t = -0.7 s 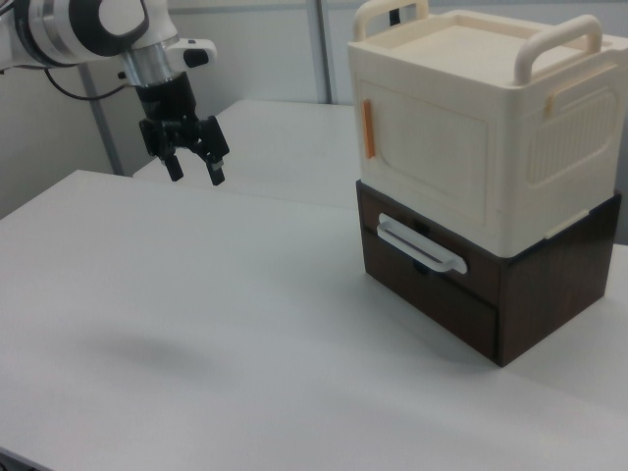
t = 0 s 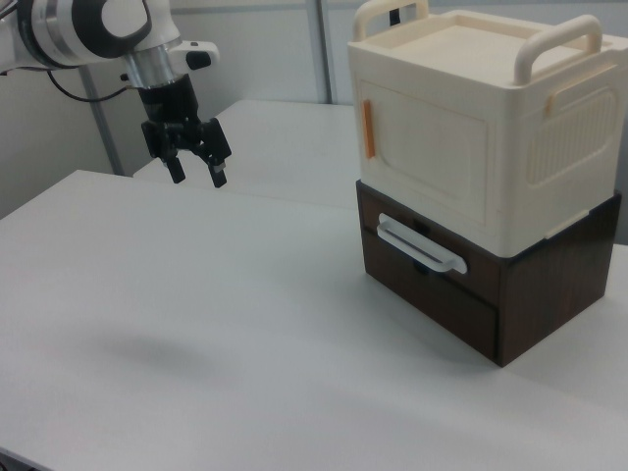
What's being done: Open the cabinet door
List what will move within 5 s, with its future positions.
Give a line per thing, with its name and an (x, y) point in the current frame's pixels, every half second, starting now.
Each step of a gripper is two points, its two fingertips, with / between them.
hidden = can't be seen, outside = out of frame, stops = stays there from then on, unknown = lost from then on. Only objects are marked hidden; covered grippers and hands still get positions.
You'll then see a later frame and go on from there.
cream cabinet door: (423, 152) (423, 152) (423, 152) (423, 152) (423, 152) (420, 153) (417, 154) (414, 155) (407, 160) (401, 164) (395, 171)
gripper: (221, 186)/(183, 182) (257, 181)/(220, 174) (331, 157)/(298, 142) (366, 131)/(333, 117) (374, 122)/(348, 112) (374, 119)/(359, 113) (369, 118)/(364, 116) (345, 133)/(339, 131) (308, 163)/(277, 151) (308, 84)/(270, 72) (340, 94)/(302, 82)

